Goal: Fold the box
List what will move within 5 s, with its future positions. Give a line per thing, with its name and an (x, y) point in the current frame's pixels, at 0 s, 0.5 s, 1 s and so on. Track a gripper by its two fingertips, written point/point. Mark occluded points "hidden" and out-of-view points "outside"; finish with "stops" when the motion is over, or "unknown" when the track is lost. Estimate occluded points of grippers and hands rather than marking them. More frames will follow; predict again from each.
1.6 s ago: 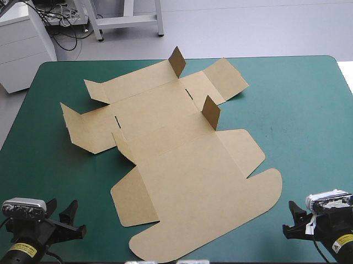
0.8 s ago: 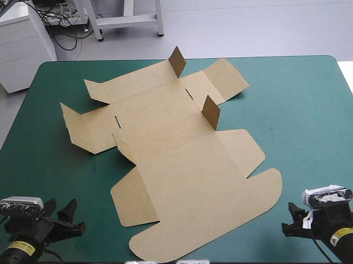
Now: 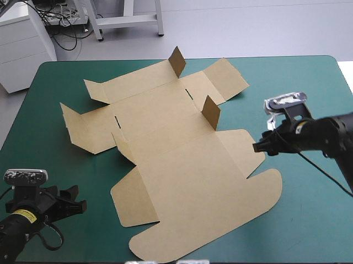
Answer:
brown cardboard box: (178, 154) (178, 154) (178, 154) (178, 154) (182, 154) (189, 154) (196, 153) (200, 153) stops
left gripper: (55, 186)/(76, 186) (55, 190)/(76, 190) (55, 194)/(76, 193) (55, 194)/(76, 194) (54, 196)/(75, 196) (53, 199)/(74, 199) (51, 201)/(72, 202) (46, 202)/(68, 202) (41, 200)/(63, 201) (41, 200)/(63, 201) (46, 195)/(67, 197)
right gripper: (263, 135)/(277, 131) (236, 117)/(248, 112) (214, 103)/(223, 97) (207, 111)/(217, 106) (206, 114)/(213, 109) (208, 112)/(212, 108) (210, 111)/(211, 108) (208, 109)/(208, 106) (207, 109)/(208, 106) (200, 112)/(204, 102) (208, 103)/(214, 90)

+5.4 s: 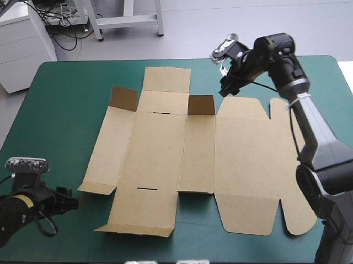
brown cardboard box: (201, 155) (201, 155) (201, 155) (201, 155) (202, 155) (202, 155) (206, 156) (214, 158) (209, 167) (196, 167) (190, 169)
left gripper: (52, 188)/(71, 190) (60, 160)/(77, 162) (68, 151)/(79, 155) (61, 144)/(73, 156) (79, 151)/(88, 159) (101, 160)/(107, 161) (114, 163)/(117, 161) (117, 157)/(120, 159) (120, 136)/(122, 138) (127, 119)/(129, 122) (142, 105)/(143, 108)
right gripper: (222, 88)/(229, 79) (272, 68)/(283, 62) (285, 115)/(300, 111) (292, 148)/(310, 147) (292, 153)/(311, 153) (292, 154)/(311, 154) (292, 154)/(311, 155) (292, 154)/(311, 155) (292, 154)/(311, 155) (291, 153)/(311, 154) (293, 150)/(312, 150)

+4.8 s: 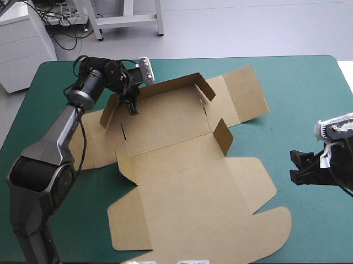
brown cardboard box: (186, 168) (194, 170) (199, 172) (203, 174) (204, 176) (204, 175) (203, 174) (203, 175) (202, 175) (199, 176) (196, 177)
left gripper: (132, 111)/(134, 114) (153, 98)/(154, 101) (162, 93)/(162, 96) (166, 97)/(166, 100) (170, 101)/(170, 104) stops
right gripper: (291, 151)/(311, 152) (295, 148)/(313, 148) (300, 148)/(317, 146) (299, 147)/(313, 144) (290, 133)/(299, 130) (281, 100)/(287, 97) (273, 83)/(277, 80) (266, 87)/(269, 85) (261, 93)/(264, 91) (261, 107)/(263, 105) (259, 124)/(261, 121)

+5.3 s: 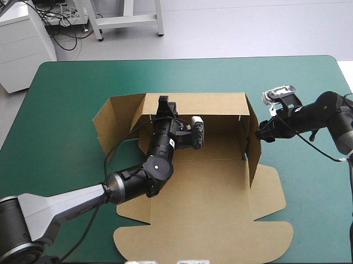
right gripper: (258, 135)/(259, 133) (254, 133)/(256, 131) (243, 139)/(244, 137) (236, 144)/(237, 141) (234, 146)/(235, 144) (246, 124)/(247, 122) (270, 78)/(273, 75) (275, 79)/(277, 77) (261, 103)/(263, 100) (257, 125)/(259, 123) (248, 140)/(249, 137)

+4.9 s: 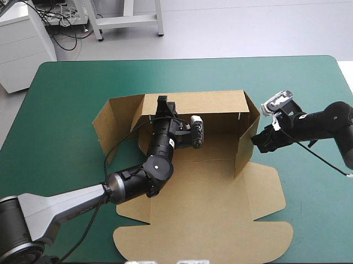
brown cardboard box: (195, 178) (195, 178) (195, 177) (194, 173) (193, 176) (200, 178) (208, 180) (215, 181) (216, 181) (218, 171) (223, 172)
left gripper: (168, 102)/(168, 106) (168, 102)/(168, 106) (169, 102)/(169, 105) (170, 98)/(170, 102) (173, 99)/(174, 103) (189, 102)/(191, 112) (205, 106)/(209, 121) (193, 101)/(201, 118) (91, 71)/(107, 78) (57, 101)/(69, 115) (49, 114)/(59, 129)
right gripper: (251, 140)/(252, 138) (241, 138)/(241, 136) (231, 134)/(231, 131) (230, 127)/(231, 124) (238, 121)/(239, 118) (239, 119)/(241, 117) (240, 117)/(242, 115) (241, 116)/(243, 114) (243, 116)/(245, 114) (251, 105)/(253, 103) (256, 102)/(259, 99)

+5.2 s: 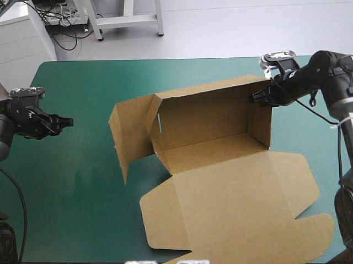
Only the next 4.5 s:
brown cardboard box: (226, 173) (228, 176) (229, 178) (225, 175) (221, 172) (219, 169) (218, 168) (218, 168) (218, 168) (217, 157)
right gripper: (258, 102)/(260, 100) (259, 107)/(262, 105) (257, 110)/(261, 109) (242, 106)/(251, 102) (236, 96)/(247, 91) (246, 83)/(257, 80) (245, 90)/(256, 87) (232, 105)/(243, 101) (233, 113)/(243, 108) (246, 101)/(252, 98)

